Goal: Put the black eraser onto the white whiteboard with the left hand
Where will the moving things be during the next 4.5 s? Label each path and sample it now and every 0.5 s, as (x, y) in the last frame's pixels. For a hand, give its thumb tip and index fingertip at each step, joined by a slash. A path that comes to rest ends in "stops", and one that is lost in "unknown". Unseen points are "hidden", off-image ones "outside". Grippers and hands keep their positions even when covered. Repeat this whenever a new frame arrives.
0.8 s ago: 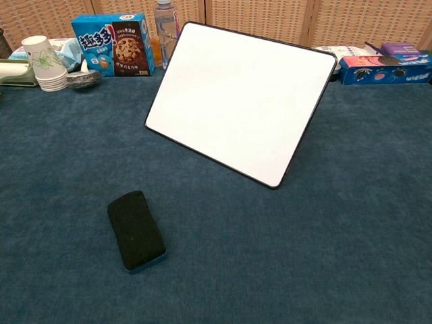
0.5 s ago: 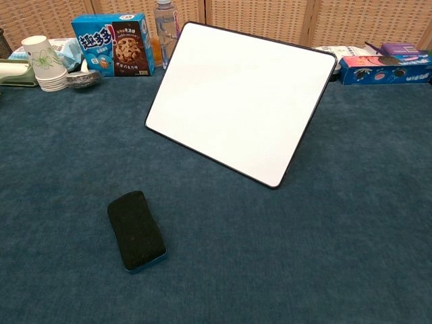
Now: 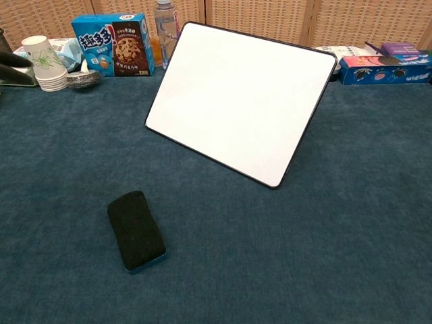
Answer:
black eraser: (137, 232) (137, 232) (137, 232) (140, 213) (154, 132) (191, 68) (213, 65) (221, 71) stops
left robot hand: (0, 138)/(34, 84) (56, 198)/(124, 151) (103, 243)/(176, 208) (126, 233)/(164, 211) (146, 154)/(175, 126) (188, 90)/(209, 57) (210, 84)/(230, 53) (217, 87)/(251, 24) (198, 86)/(234, 4) outside

